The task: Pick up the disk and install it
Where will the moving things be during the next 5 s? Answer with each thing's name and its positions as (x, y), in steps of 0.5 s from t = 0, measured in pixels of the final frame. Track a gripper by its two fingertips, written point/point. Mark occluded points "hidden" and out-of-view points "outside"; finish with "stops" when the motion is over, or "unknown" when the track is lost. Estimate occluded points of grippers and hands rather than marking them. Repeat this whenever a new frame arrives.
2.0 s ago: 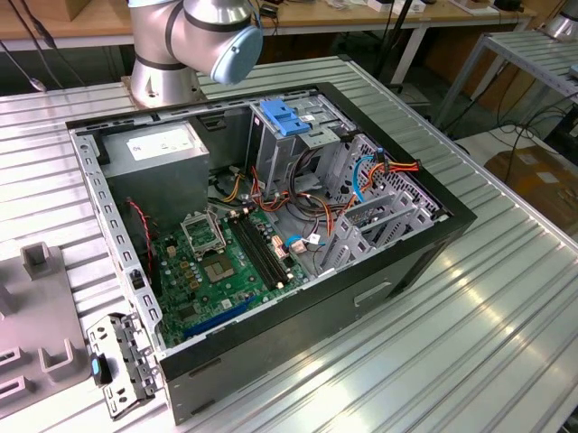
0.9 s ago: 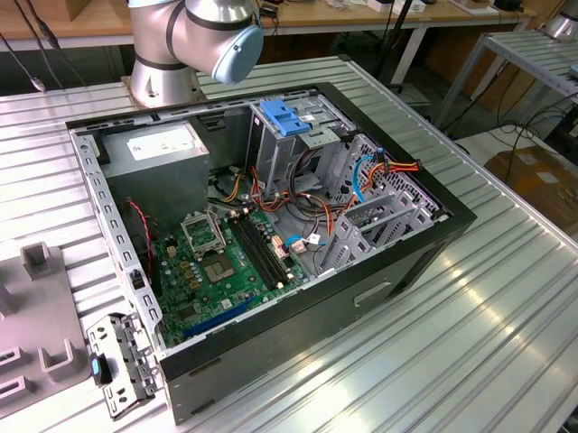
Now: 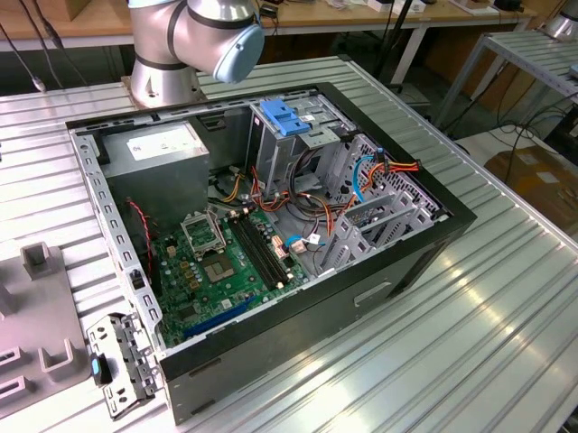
hard disk in blue caddy: hidden hidden (4, 138) (7, 123) (9, 108) (12, 99) (17, 94) (24, 92) (36, 90) (49, 90) (64, 89)
gripper: outside outside outside outside outside outside outside outside outside outside (5, 54)/(9, 72)

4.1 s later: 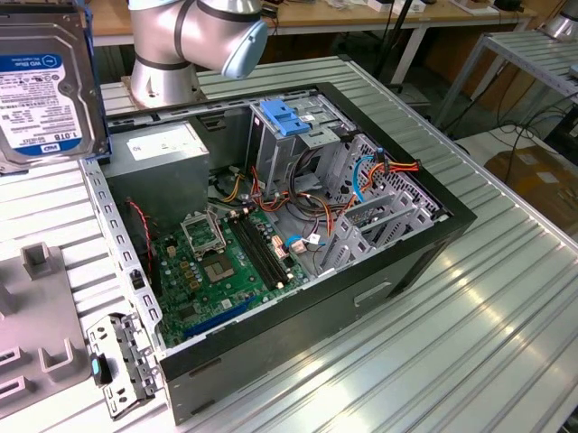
hard disk in blue caddy: (38, 90) (52, 90) (66, 89) (81, 88) (95, 88) (115, 86) (127, 84) (144, 83) (165, 81) (178, 80) (192, 78)
gripper: outside outside (9, 54)/(13, 72) (29, 53)/(33, 70) (48, 52)/(54, 69) (71, 51)/(77, 67) (88, 50)/(95, 66) (108, 49)/(116, 65) (127, 49)/(136, 64) (141, 48)/(149, 64) (156, 48)/(166, 63)

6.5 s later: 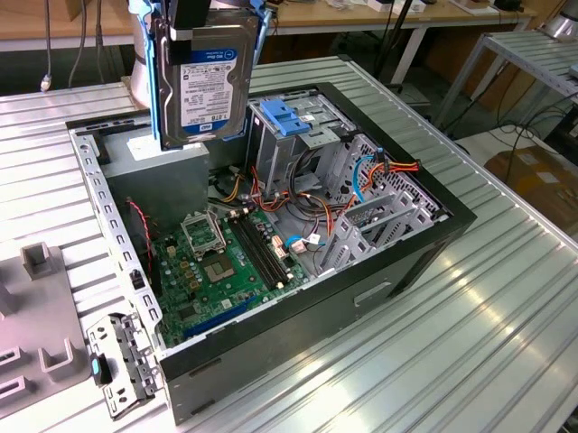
hard disk in blue caddy: (204, 78) (205, 79) (208, 82) (213, 89) (219, 97) (224, 105) (228, 111) (233, 116) (233, 116) (237, 116) (240, 116)
gripper: (170, 47)/(179, 62) (170, 48)/(180, 63) (174, 52)/(183, 67) (179, 59)/(189, 75) (186, 68)/(196, 84) (191, 75)/(202, 92) (196, 82)/(208, 99) (199, 86)/(211, 104) (200, 86)/(211, 104) (203, 86)/(215, 104) (208, 87)/(220, 105)

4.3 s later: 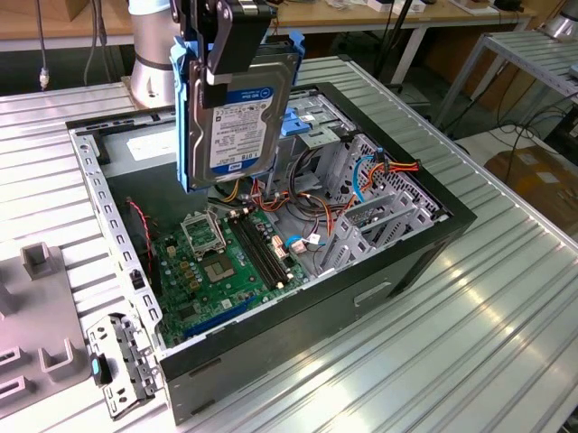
hard disk in blue caddy: (235, 116) (240, 116) (241, 117) (243, 119) (244, 120) (249, 127) (254, 133) (261, 139) (275, 141) (289, 141) (306, 140)
gripper: (201, 86)/(213, 104) (207, 86)/(219, 104) (209, 88)/(221, 106) (210, 89)/(222, 107) (211, 90)/(223, 108) (211, 90)/(223, 109) (215, 96)/(228, 115) (226, 109)/(240, 129) (246, 110)/(260, 129) (261, 110)/(276, 129) (283, 110)/(298, 128)

